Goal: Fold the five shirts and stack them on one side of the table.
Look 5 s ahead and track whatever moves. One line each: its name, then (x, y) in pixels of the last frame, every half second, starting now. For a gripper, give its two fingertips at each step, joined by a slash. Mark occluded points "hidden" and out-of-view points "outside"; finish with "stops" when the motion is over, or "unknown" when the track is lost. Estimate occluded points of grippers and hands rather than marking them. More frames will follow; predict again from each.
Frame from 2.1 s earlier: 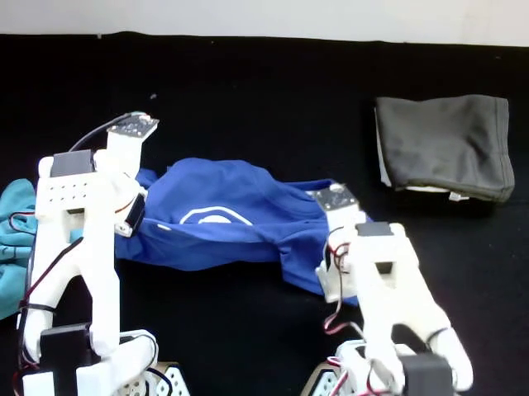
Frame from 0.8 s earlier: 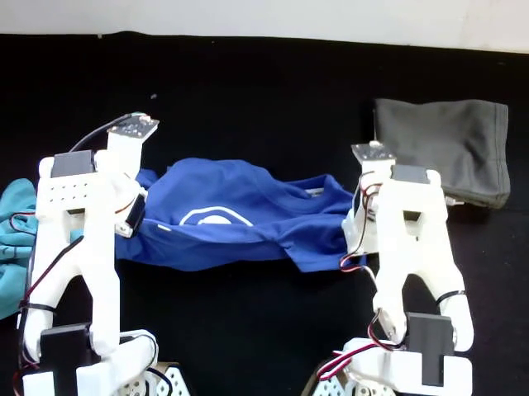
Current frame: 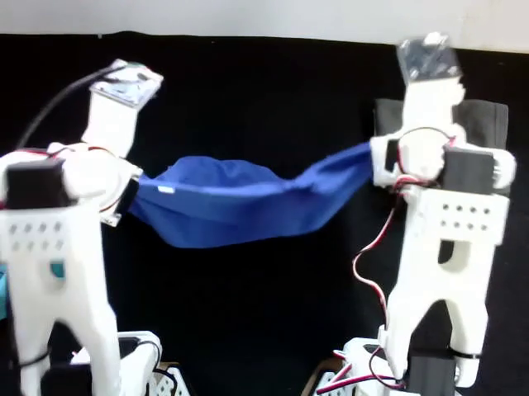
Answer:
blue T-shirt with white print: (250, 201) (277, 172) (295, 167) (304, 172) (305, 179) (301, 188) (292, 209) (298, 215) (287, 202) (271, 155) (260, 158)
left gripper: (119, 185)/(125, 187) (86, 186)/(94, 190) (88, 150)/(96, 155) (69, 131)/(77, 141) (34, 140)/(40, 156) (15, 169)/(22, 179) (2, 195)/(11, 199) (3, 199)/(13, 203) (22, 167)/(31, 172) (59, 106)/(67, 111) (86, 107)/(94, 110)
right gripper: (387, 154)/(395, 154) (432, 85)/(448, 82) (493, 60)/(499, 59) (527, 45)/(527, 45) (527, 43)/(527, 45) (527, 52)/(527, 54) (527, 67)/(527, 69) (527, 72)/(527, 75) (512, 45)/(519, 47) (445, 2)/(457, 2) (404, 34)/(414, 34)

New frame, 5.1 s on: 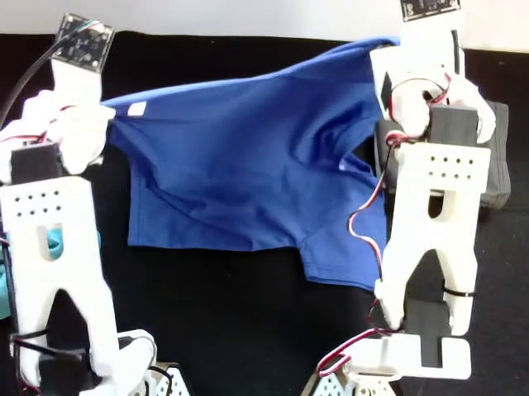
blue T-shirt with white print: (259, 163) (264, 150) (264, 157) (264, 176) (266, 191) (265, 192) (266, 198) (265, 203) (262, 205) (260, 206) (259, 202)
left gripper: (92, 111)/(99, 114) (101, 96)/(108, 98) (117, 101)/(123, 103) (127, 133)/(133, 135) (127, 170)/(133, 172) (129, 194)/(135, 196) (131, 214)/(137, 216) (128, 225)/(136, 227) (103, 196)/(122, 201) (128, 169)/(149, 173) (139, 157)/(152, 159)
right gripper: (402, 45)/(411, 45) (403, 17)/(412, 16) (374, 40)/(382, 39) (367, 86)/(374, 85) (366, 132)/(373, 132) (366, 177)/(373, 178) (370, 221)/(379, 222) (373, 249)/(385, 250) (372, 213)/(392, 214) (352, 184)/(373, 183) (345, 186)/(361, 184)

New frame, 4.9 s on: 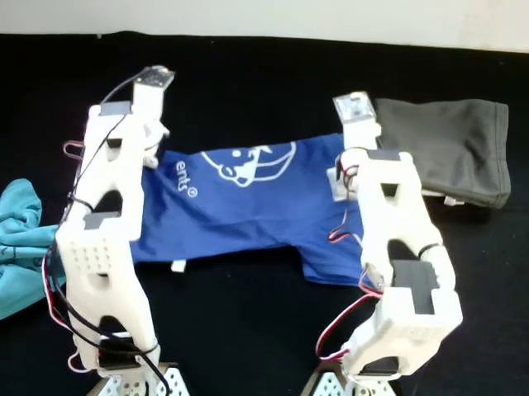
blue T-shirt with white print: (260, 205) (255, 191) stops
left gripper: (144, 163)/(157, 164) (120, 136)/(131, 136) (127, 141)/(138, 141) (123, 138)/(133, 138) (114, 144)/(125, 143) (115, 181)/(130, 182) (119, 185)/(133, 186) (115, 191)/(128, 192) (123, 207)/(131, 207) stops
right gripper: (344, 186)/(360, 185) (351, 184)/(365, 183) (337, 192)/(350, 191) (332, 211)/(344, 209) (336, 221)/(348, 219) (339, 221)/(350, 219) (336, 229)/(347, 228) (334, 240)/(346, 238) (337, 264)/(348, 261) (349, 258)/(360, 254) (312, 279)/(332, 270)

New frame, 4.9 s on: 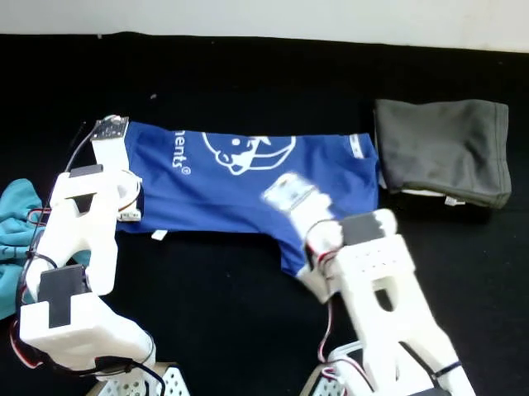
blue T-shirt with white print: (254, 193) (254, 193) (252, 189) (250, 184) (246, 175) stops
left gripper: (125, 210)/(131, 210) (125, 210)/(131, 210) (125, 210)/(131, 210) (125, 210)/(131, 210) (125, 210)/(131, 210) (125, 210)/(131, 210) (125, 210)/(131, 210) (125, 210)/(131, 210) (125, 210)/(131, 210) (125, 210)/(131, 210) (113, 197)/(133, 193)
right gripper: (312, 278)/(332, 269) (309, 285)/(331, 276) (326, 256)/(340, 251) (342, 228)/(349, 225) (342, 177)/(348, 175) (333, 146)/(339, 145) (310, 152)/(329, 148) (260, 174)/(275, 170) (231, 186)/(243, 180) (231, 181)/(242, 176) (270, 171)/(281, 167)

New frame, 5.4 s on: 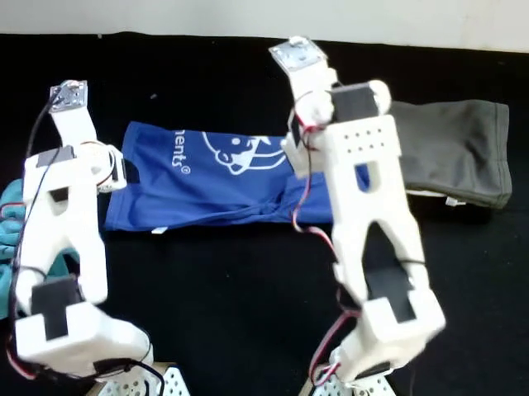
blue T-shirt with white print: (246, 178) (226, 181) (207, 184) (196, 186) (215, 186) (238, 184) (262, 182) (267, 184) (268, 188) (269, 192) (269, 192)
left gripper: (103, 186)/(136, 179) (96, 186)/(118, 181) (88, 186)/(101, 183) (92, 184)/(98, 183) (147, 174)/(153, 175) (215, 176)/(221, 178) (283, 179)/(288, 182) (297, 188)/(304, 193) (297, 200)/(308, 206) (297, 212)/(311, 219) (224, 190)/(239, 196)
right gripper: (302, 163)/(312, 160) (331, 209)/(341, 208) (360, 256)/(369, 256) (382, 294)/(391, 294) (380, 296)/(389, 297) (380, 297)/(389, 297) (381, 297)/(390, 298) (381, 297)/(390, 298) (381, 297)/(390, 298) (380, 297)/(389, 298) (383, 293)/(392, 293)

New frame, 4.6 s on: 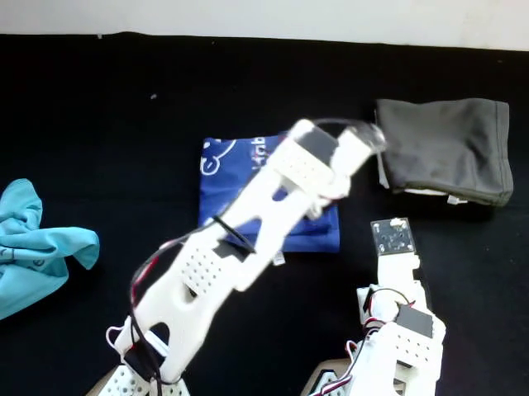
left gripper: (297, 215)/(312, 222) (204, 188)/(218, 193) (140, 233)/(148, 233) (130, 245)/(136, 245) stops
right gripper: (380, 297)/(389, 298) (384, 291)/(393, 292) (371, 248)/(386, 247) (336, 228)/(360, 224) (304, 216)/(336, 208) (303, 212)/(338, 204) (304, 215)/(339, 207) (306, 214)/(337, 207) (310, 211)/(332, 207) (315, 210)/(328, 207) (323, 212)/(329, 210)

